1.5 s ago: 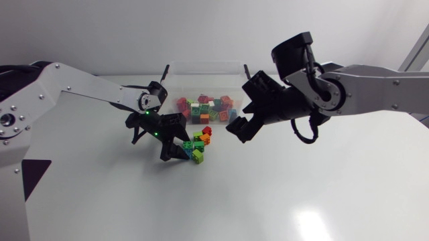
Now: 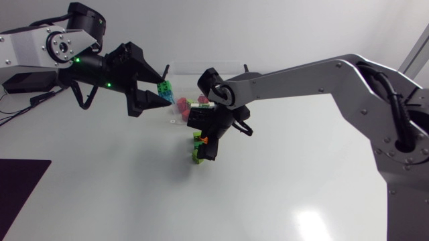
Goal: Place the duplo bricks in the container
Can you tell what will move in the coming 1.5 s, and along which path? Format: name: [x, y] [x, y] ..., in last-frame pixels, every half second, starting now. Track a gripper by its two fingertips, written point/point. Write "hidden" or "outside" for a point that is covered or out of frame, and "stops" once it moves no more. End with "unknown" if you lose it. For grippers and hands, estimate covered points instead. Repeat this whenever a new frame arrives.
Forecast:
green duplo brick: [164, 88] [164, 83] [163, 79] [168, 61]
blue duplo brick: [167, 97] [167, 92] [168, 87] [173, 70]
robot's left gripper: [167, 88]/[171, 108] [167, 84]/[171, 103] [167, 77]/[171, 97] [170, 57]/[177, 75]
robot's right gripper: [199, 163]/[203, 141] [195, 166]/[199, 145] [196, 171]/[199, 152] [199, 169]/[201, 157]

